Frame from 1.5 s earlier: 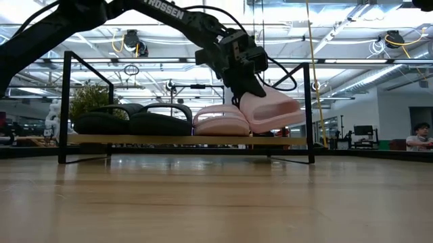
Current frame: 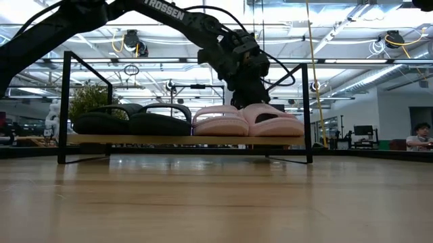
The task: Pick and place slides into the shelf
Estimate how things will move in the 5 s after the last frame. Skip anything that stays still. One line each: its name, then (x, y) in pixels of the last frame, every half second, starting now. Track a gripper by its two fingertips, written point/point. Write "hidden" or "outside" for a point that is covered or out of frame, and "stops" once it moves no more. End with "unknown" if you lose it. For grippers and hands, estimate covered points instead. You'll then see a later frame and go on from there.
robot's left gripper: (267, 111)/(269, 101) (265, 104)/(269, 93) (244, 76)/(248, 63) outside outside outside outside outside outside (59, 39)/(30, 13) (59, 62)/(34, 38)
robot's right gripper: outside outside outside outside outside outside outside outside outside outside (366, 11)/(360, 17)

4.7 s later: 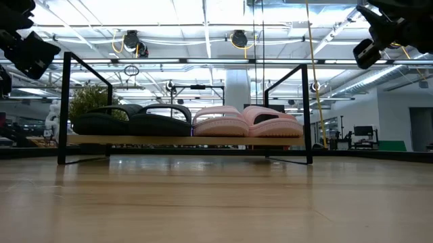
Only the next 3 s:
robot's left gripper: (57, 46)/(29, 20) (58, 62)/(30, 37) (56, 60)/(26, 34) stops
robot's right gripper: outside/(363, 5) (363, 20)/(357, 26) stops

